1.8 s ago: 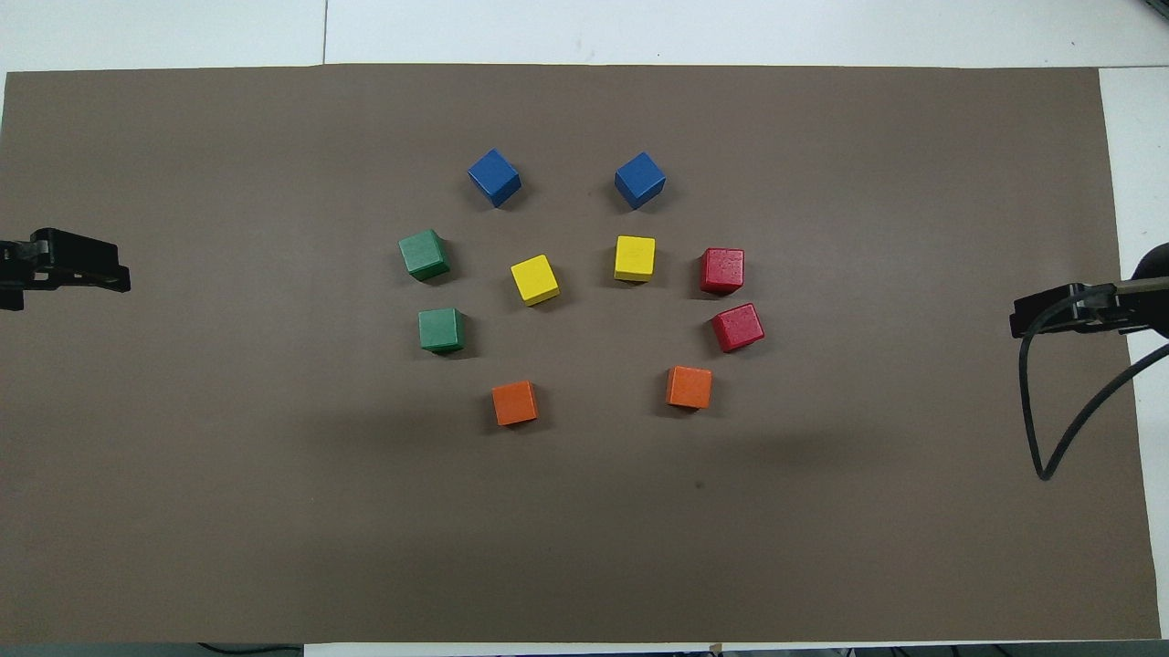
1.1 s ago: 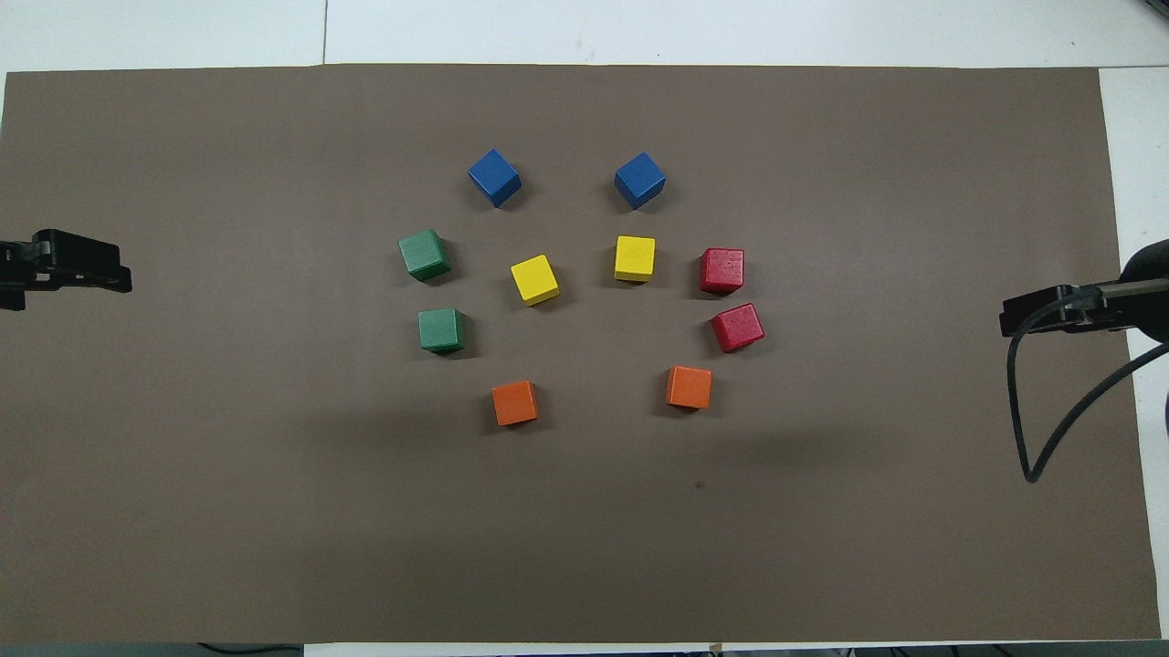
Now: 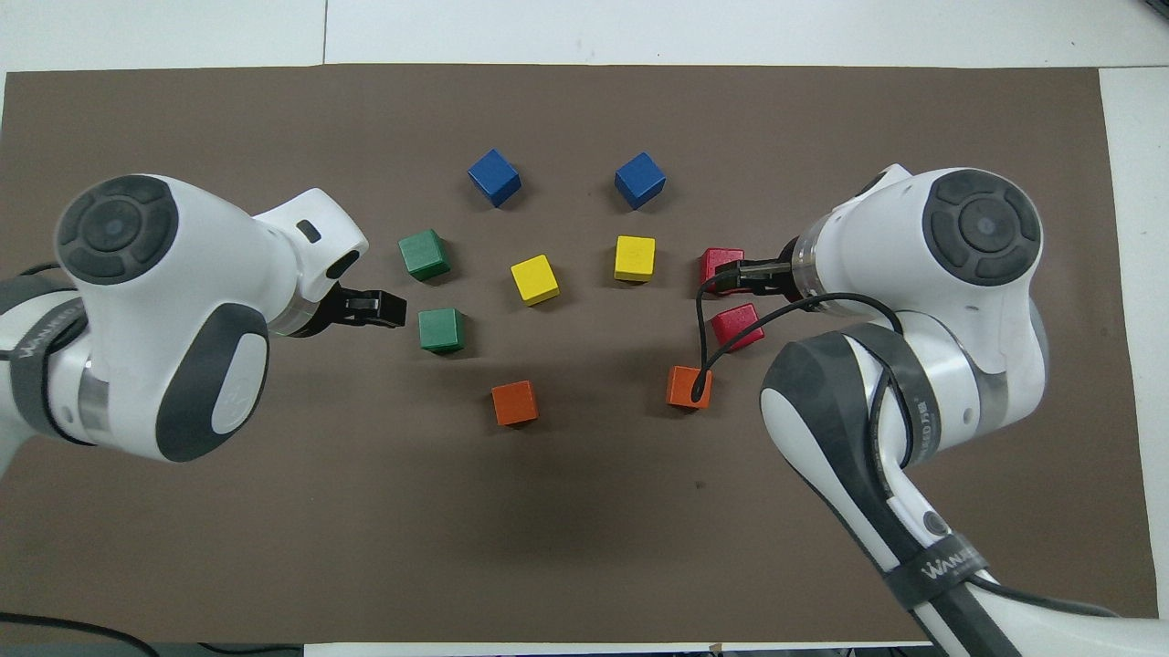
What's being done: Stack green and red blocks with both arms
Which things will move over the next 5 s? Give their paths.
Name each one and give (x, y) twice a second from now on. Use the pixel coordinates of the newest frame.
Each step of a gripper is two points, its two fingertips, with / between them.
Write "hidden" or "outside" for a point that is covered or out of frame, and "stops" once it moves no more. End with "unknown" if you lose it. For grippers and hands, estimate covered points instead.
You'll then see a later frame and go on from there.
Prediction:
green block: (440, 330) (440, 330) (440, 330) (440, 330) (428, 321) (284, 316) (132, 331) (149, 337) stops
red block: (738, 327) (738, 327) (738, 327) (738, 327) (738, 327) (796, 290) (939, 242) (952, 246) (953, 257) (955, 274) (955, 276)
robot's left gripper: (425, 314)/(355, 312) (455, 320)/(389, 322) (478, 327)/(416, 329) (469, 327)/(426, 328) (438, 308)/(401, 310) (252, 293)/(212, 297) (149, 328)/(110, 330) (169, 335)/(133, 337) (170, 337)/(133, 339) (172, 332)/(108, 334) (212, 251)/(139, 260)
robot's right gripper: (785, 280)/(712, 282) (772, 286)/(704, 288) (773, 313)/(708, 315) (779, 324)/(715, 327) (774, 332)/(713, 336) (789, 313)/(751, 317) (966, 251)/(925, 259) (974, 257)/(935, 263) (978, 273)/(940, 277) (987, 278)/(931, 280) (965, 225)/(888, 215)

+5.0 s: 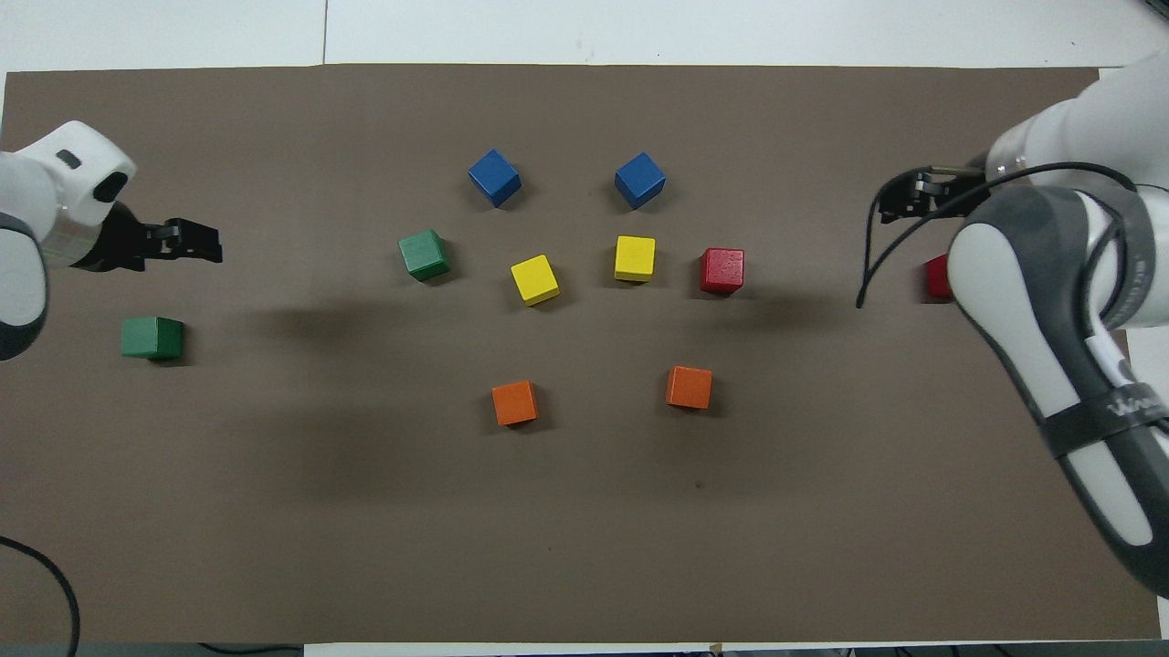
green block: (424, 256) (424, 256) (424, 256) (424, 256) (427, 257) (365, 243) (186, 267) (105, 298) (111, 315) (118, 322) (128, 327)
red block: (723, 270) (723, 270) (723, 270) (723, 270) (723, 270) (723, 270) (728, 276) (732, 279) (766, 267) (827, 242) (914, 249)
robot's left gripper: (212, 251)/(139, 260) (376, 228)/(311, 256) (438, 217)/(381, 249) (442, 225)/(386, 253) (450, 246)/(409, 264) (421, 236)/(387, 251) (189, 257)/(146, 260) (112, 303)/(72, 301) (128, 318)/(88, 315) (141, 323)/(103, 324) (157, 326)/(119, 330)
robot's right gripper: (965, 225)/(888, 215) (775, 232)/(710, 218) (736, 244)/(678, 231) (744, 255)/(686, 243) (747, 256)/(684, 243) (750, 265)/(688, 254) (761, 274)/(699, 263) (778, 270)/(715, 261) (770, 267)/(733, 262) (911, 213)/(871, 216) (982, 230)/(941, 234)

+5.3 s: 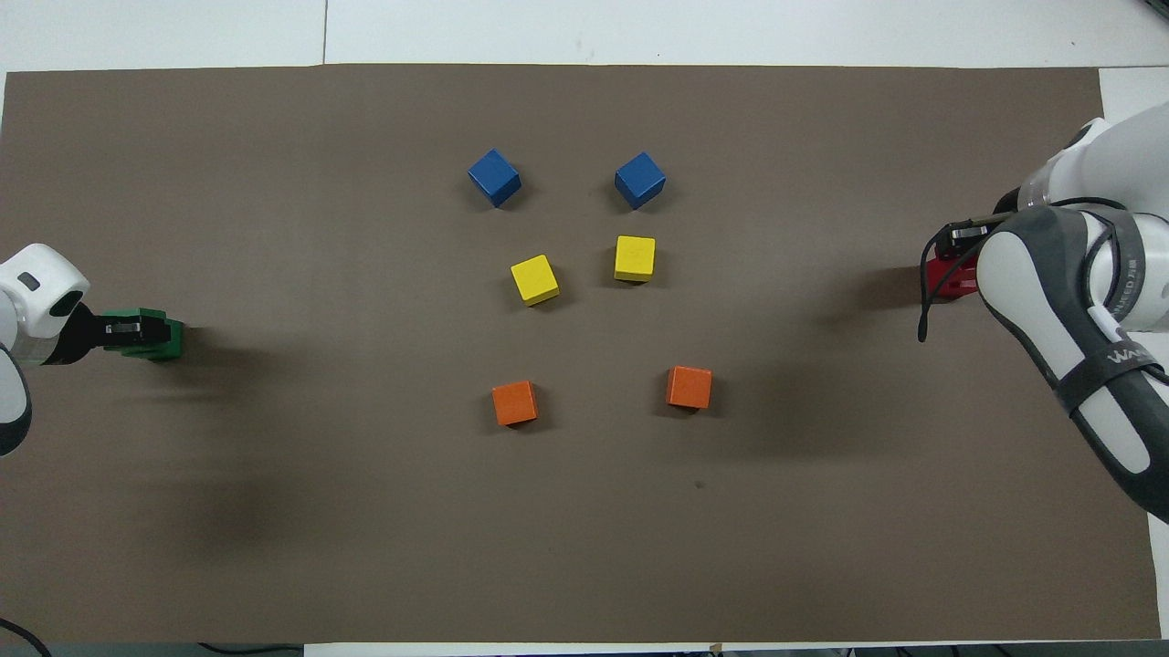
robot's left gripper: (160, 330)/(122, 334) (157, 329)/(119, 333) (147, 327)/(108, 330) (150, 328)/(111, 330) (157, 327)/(94, 330) (140, 314)/(70, 318) (98, 293)/(21, 297) (86, 275)/outside (65, 295)/outside (79, 292)/outside (103, 293)/(6, 298)
robot's right gripper: (984, 246)/(944, 250) (1012, 252)/(972, 257) (1002, 254)/(963, 259) (1001, 258)/(961, 262) (1000, 258)/(961, 263) (1014, 255)/(946, 259) (1032, 233)/(957, 240) (1083, 225)/(993, 238) (1114, 272)/(1015, 287) (1128, 294)/(1028, 308) (1127, 297)/(1028, 311)

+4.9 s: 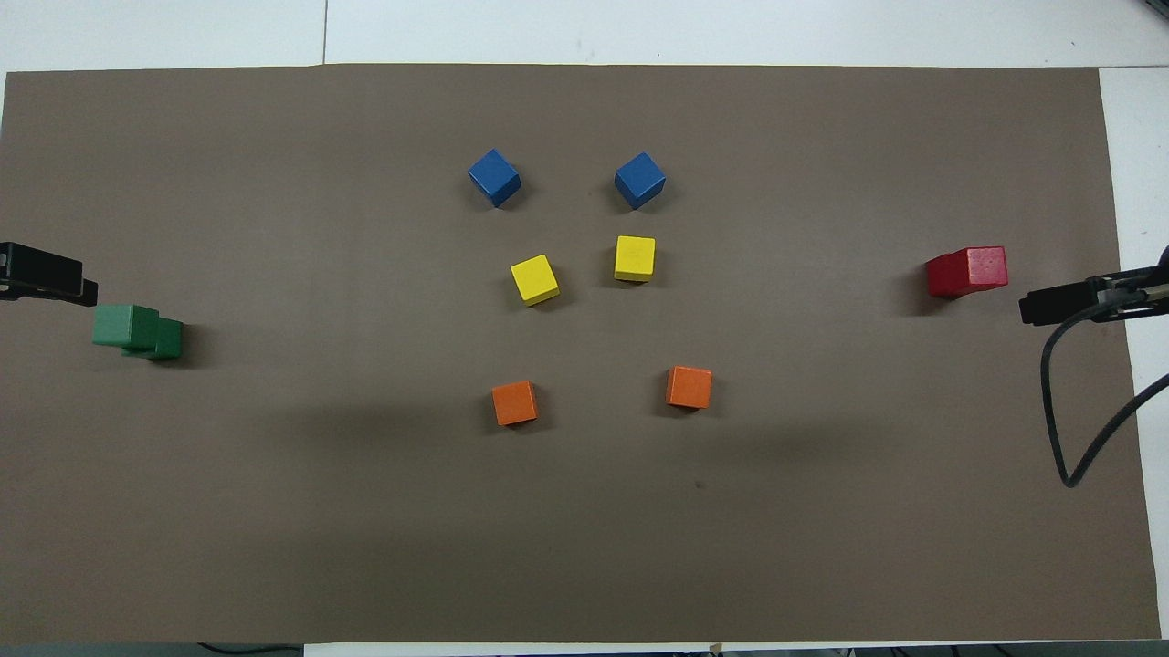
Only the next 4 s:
robot's right gripper: (1129, 297)/(1029, 310) (1122, 298)/(1023, 309) (1106, 299)/(1007, 310) (1054, 305)/(956, 322) (1022, 309)/(922, 323) (1072, 305)/(969, 312) (1064, 316)/(964, 322) (1072, 320)/(972, 325) unknown

